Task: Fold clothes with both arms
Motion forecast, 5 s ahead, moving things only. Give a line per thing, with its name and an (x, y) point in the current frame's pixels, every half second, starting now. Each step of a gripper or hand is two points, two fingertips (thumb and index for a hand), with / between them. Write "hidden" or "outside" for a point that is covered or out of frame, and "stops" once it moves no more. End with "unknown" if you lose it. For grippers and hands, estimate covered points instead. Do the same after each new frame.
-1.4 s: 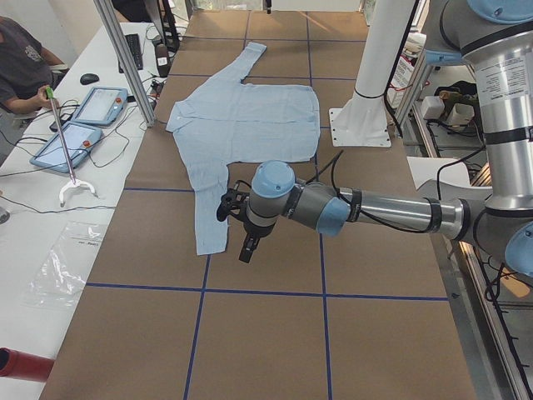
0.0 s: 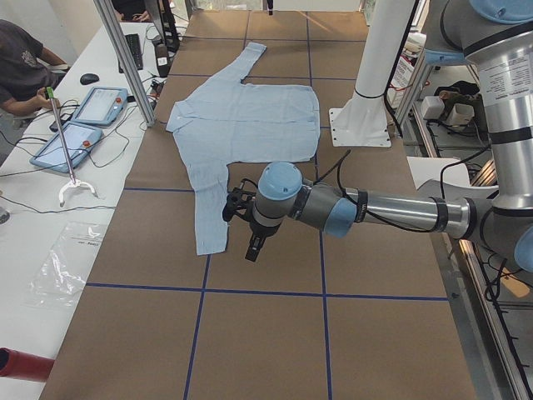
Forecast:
human hand on the left: (47, 88)/(57, 102) (48, 90)/(57, 102) (48, 91)/(57, 102) (48, 92)/(57, 102) (48, 92)/(57, 102) (48, 92)/(57, 102) (48, 92)/(57, 102) (41, 81)/(46, 87) (24, 55)/(18, 52) (22, 53)/(14, 46) (33, 71)/(31, 68)
robot's left gripper: (251, 254)/(262, 227) (251, 253)/(262, 226) (249, 251)/(261, 225) (249, 250)/(260, 224) (248, 249)/(260, 223) (248, 248)/(260, 222) (247, 247)/(259, 221) (247, 243)/(259, 218) (247, 242)/(259, 217) (246, 241)/(259, 216) (246, 238)/(259, 213)
robot's right gripper: (262, 21)/(261, 14) (251, 30)/(251, 24) (249, 37)/(249, 31) (252, 43)/(252, 37) (250, 45)/(251, 38) stops

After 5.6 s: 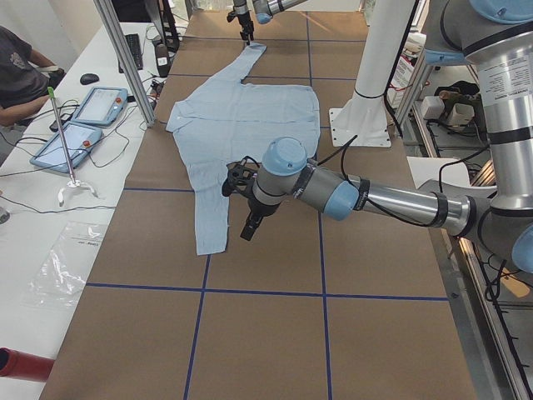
robot's left gripper: (246, 236)/(259, 211) (246, 234)/(259, 209) (246, 233)/(260, 209) (247, 232)/(260, 208) (245, 232)/(258, 207) (244, 231)/(258, 206) (243, 229)/(257, 205) (243, 229)/(257, 204) (238, 231)/(251, 206) (214, 239)/(224, 214) (209, 243)/(214, 222)
robot's right gripper: (249, 46)/(253, 41) (250, 46)/(253, 42) (250, 46)/(253, 42) (252, 45)/(252, 44) (248, 41)/(248, 41) (241, 50)/(241, 50) (226, 74)/(226, 74) (214, 105)/(214, 105) (216, 119)/(216, 119) (217, 127)/(225, 125) (210, 120)/(225, 119)

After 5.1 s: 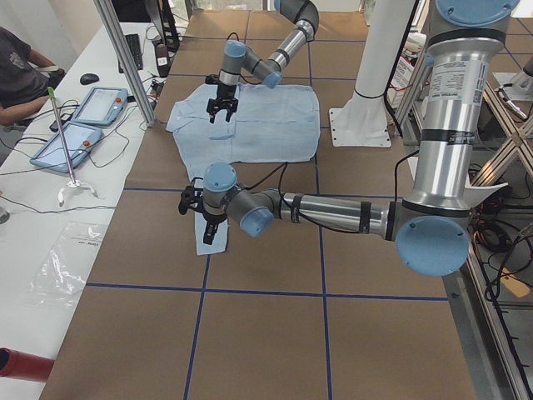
light blue long-sleeved shirt: (238, 138) (238, 138) (238, 138) (238, 138) (238, 138) (238, 138) (238, 137) (239, 133) (241, 128) (243, 125) (245, 122)
robot's left gripper: (209, 244)/(214, 223) (216, 248)/(218, 230) (220, 254)/(222, 238) (221, 254)/(223, 241) (223, 252)/(224, 241) (224, 251)/(225, 242) (224, 244)/(224, 243) (222, 206)/(222, 206) (221, 142)/(221, 142) (232, 92)/(232, 92) (235, 76)/(235, 76)
robot's right gripper: (210, 119)/(225, 118) (211, 116)/(226, 115) (211, 116)/(226, 115) (211, 114)/(226, 113) (213, 109)/(227, 109) (213, 108)/(227, 108) (212, 106)/(227, 106) (216, 91)/(229, 91) (221, 73)/(231, 70) (227, 64)/(235, 60) (227, 64)/(235, 60)

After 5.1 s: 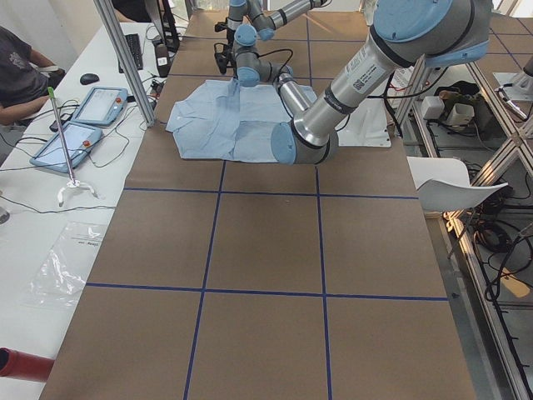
robot's left gripper: (236, 76)/(236, 76) (239, 77)/(239, 77) (244, 76)/(243, 72) (250, 73)/(246, 59) (261, 90)/(259, 76) (262, 100)/(260, 86) (261, 102)/(260, 88) stops
robot's right gripper: (227, 64)/(235, 59) (229, 64)/(237, 59) (234, 62)/(242, 57) (248, 66)/(256, 62) (277, 74)/(286, 71) (299, 87)/(308, 81) (307, 92)/(313, 87) (304, 90)/(309, 85) (306, 89)/(307, 87) stops

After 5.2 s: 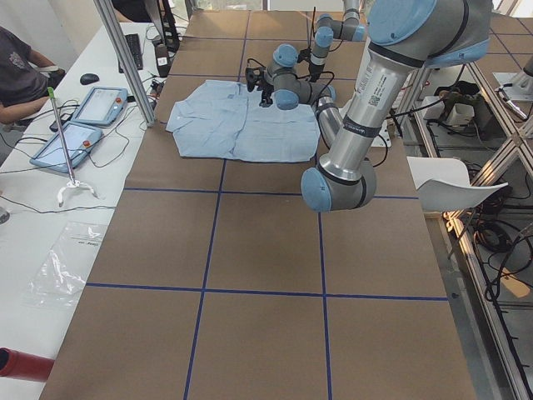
robot's left gripper: (261, 105)/(259, 91) (261, 105)/(259, 91) (262, 113)/(259, 100) (271, 131)/(268, 118) (298, 153)/(293, 143) (313, 159)/(308, 151) (312, 159)/(308, 152) (310, 159)/(307, 154) (310, 155)/(310, 155) (316, 131)/(316, 131) (314, 108)/(314, 108)
robot's right gripper: (309, 90)/(312, 88) (310, 89)/(310, 89) (309, 87)/(309, 87) (310, 83)/(310, 83) (313, 82)/(313, 82) (314, 82)/(314, 82) (314, 82)/(314, 82) (314, 82)/(314, 82) (313, 81)/(313, 81) (316, 72)/(316, 72) (317, 58)/(317, 58)

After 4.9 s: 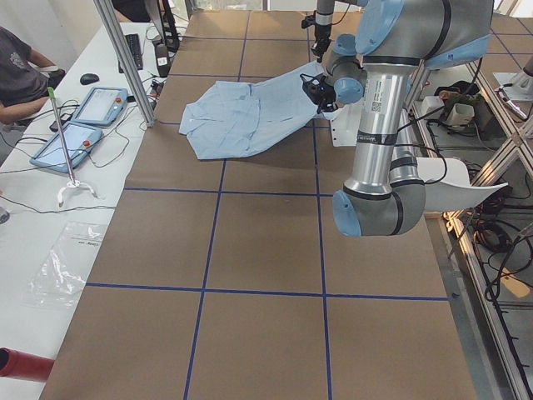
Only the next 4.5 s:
light blue long-sleeved shirt: (252, 114) (244, 116) (236, 118) (231, 119) (228, 121) stops
robot's left gripper: (316, 110)/(316, 110) (287, 108)/(287, 108) (252, 113)/(252, 113) (227, 127)/(227, 127) (208, 140)/(208, 140) (198, 148)/(198, 148) (197, 149)/(197, 149) (197, 151)/(197, 150) (198, 154)/(196, 148) (200, 155)/(198, 149)
robot's right gripper: (319, 60)/(319, 60) (297, 50)/(297, 50) (269, 54)/(269, 54) (245, 63)/(245, 63) (225, 73)/(225, 73) (218, 77)/(218, 77) (217, 78)/(217, 78) (217, 78)/(218, 78) (217, 75)/(226, 74) (236, 71)/(250, 70)

